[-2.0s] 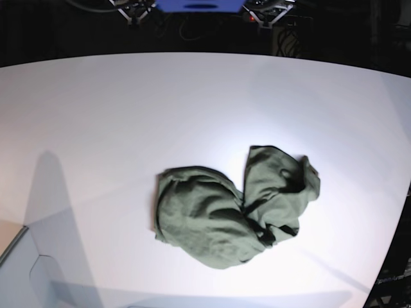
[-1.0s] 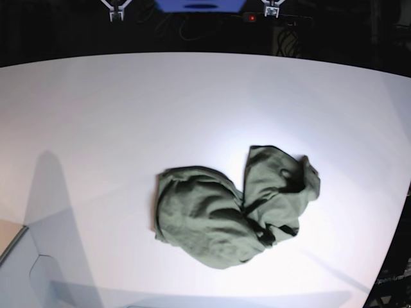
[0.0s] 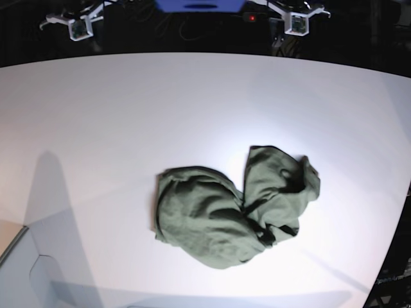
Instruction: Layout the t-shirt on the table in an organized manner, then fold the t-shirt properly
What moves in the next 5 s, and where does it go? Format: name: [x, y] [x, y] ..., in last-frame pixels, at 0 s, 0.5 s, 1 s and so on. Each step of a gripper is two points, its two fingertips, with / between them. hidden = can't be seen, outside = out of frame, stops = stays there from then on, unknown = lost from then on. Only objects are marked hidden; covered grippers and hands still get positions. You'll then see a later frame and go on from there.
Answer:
green t-shirt: [236, 207] [236, 207] [236, 207] [236, 207] [242, 204] [271, 187] [283, 180] [283, 180] [288, 180] [242, 206] [220, 260]
robot's left gripper: [273, 45]/[272, 45] [309, 102]/[309, 102] [334, 168]/[312, 172] [315, 178]/[296, 182] [342, 189]/[341, 189] outside/[410, 164] [395, 125]/[395, 126] [388, 117]/[387, 117] [392, 125]/[391, 125] outside [404, 305]/[403, 306]
robot's right gripper: [98, 48]/[98, 48] [112, 87]/[112, 87] [118, 100]/[101, 103] [119, 95]/[101, 98] [118, 111]/[100, 114] [151, 152]/[133, 157] [218, 135]/[199, 152] [223, 155]/[206, 171] [207, 172]/[206, 173] [115, 297]/[114, 297] outside

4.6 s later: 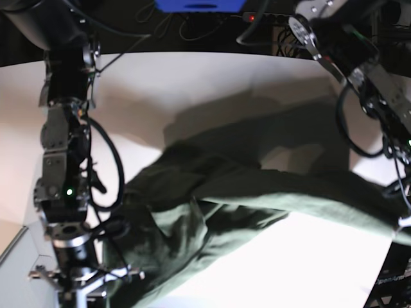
green t-shirt: [225, 215] [218, 276] [189, 217] [213, 177] [215, 175] [213, 175] [213, 175] [213, 175] [212, 172] [211, 166] [203, 156]
robot's left gripper: outside outside [374, 186]/[373, 186] [378, 139]/[377, 140] [372, 129]/[361, 135] [383, 134]/[373, 142] [383, 129]/[373, 138] [389, 122]/[379, 130] [389, 130]/[379, 138] [378, 181]/[368, 190] [271, 218]/[257, 221]
robot's right gripper: outside outside [20, 246]/[19, 245] [52, 178]/[48, 178] [76, 170]/[53, 168] [139, 165]/[116, 171] [169, 175]/[148, 185] [167, 183]/[148, 192] [163, 199]/[162, 199] [189, 116]/[189, 116] [201, 85]/[201, 85]

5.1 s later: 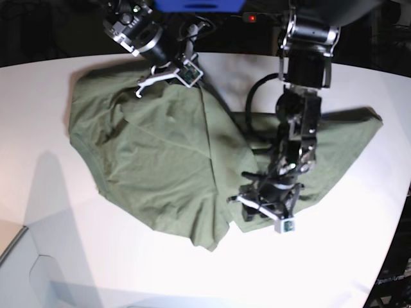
green t-shirt: [202, 155] [202, 155] [202, 155] [201, 154] [198, 151] [192, 148] [200, 140] [203, 137] stops
robot's left gripper: [259, 218]/[245, 220] [265, 226]/[253, 230] [258, 216]/[246, 218] [259, 213]/[259, 213] [284, 228]/[284, 228] [345, 150]/[345, 150] [337, 64]/[337, 65] [324, 53]/[324, 53] [338, 51]/[330, 67] [387, 80]/[386, 95] [384, 102]/[383, 118]
robot's right gripper: [201, 86]/[201, 86] [201, 87]/[200, 87] [201, 87]/[200, 88] [197, 84]/[197, 85] [181, 105]/[181, 105] [179, 109]/[178, 110] [181, 113]/[181, 113] stops

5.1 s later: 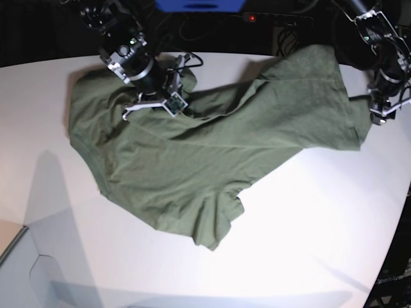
green t-shirt: [204, 136] [205, 141] [201, 173] [196, 192] stops
robot's left gripper: [381, 109]/[378, 124] [368, 133]/[368, 134] [366, 252]/[366, 252] [364, 252]/[363, 253] [367, 250]/[347, 275] [332, 190]/[307, 206] [233, 157]/[200, 159] [243, 151]/[214, 160] [231, 159]/[209, 171] [229, 158]/[213, 166] [229, 160]/[224, 164]
robot's right gripper: [181, 112]/[180, 113] [180, 113]/[179, 114] [152, 150]/[151, 150] [137, 152]/[136, 152] [137, 152]/[137, 152] [146, 176]/[145, 176] [148, 173]/[147, 173] [146, 168]/[145, 168] stops

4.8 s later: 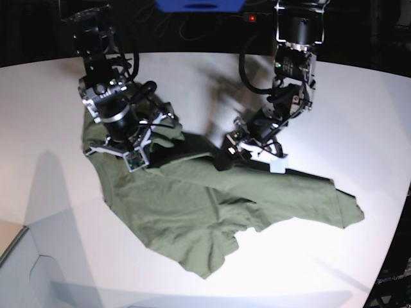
robot's left gripper: [231, 159]/[222, 165] [229, 161]/[224, 164] [239, 152]/[239, 152] [242, 160]/[241, 160] [233, 166]/[218, 166] [241, 157]/[226, 157] [324, 169]/[310, 177] [350, 174]/[337, 188] [336, 184]/[324, 193] [333, 188]/[332, 188] [334, 227]/[333, 227]

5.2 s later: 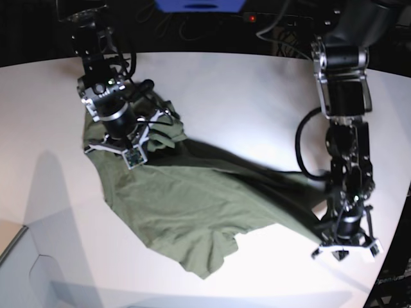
green t-shirt: [197, 192] [198, 193] [197, 193] [197, 194] [197, 194] [197, 194] [197, 193] [197, 196] [200, 193] [207, 181] [214, 169]
robot's left gripper: [338, 256]/[338, 256] [336, 280]/[334, 281] [324, 255]/[310, 262] [304, 184]/[289, 189] [304, 183]/[289, 187] [317, 176]/[303, 182] [302, 179]/[293, 182] [307, 185]/[306, 185] [358, 193]/[357, 194] [373, 135]/[372, 136] [384, 103]/[383, 104]
robot's right gripper: [143, 164]/[142, 165] [142, 161]/[142, 161] [142, 161]/[141, 161] [142, 161]/[141, 162] [142, 160]/[141, 161] [142, 161]/[141, 162] [142, 161]/[142, 162] [142, 162]/[141, 162] [147, 170]/[146, 170] [157, 140]/[156, 140] [165, 106]/[164, 106]

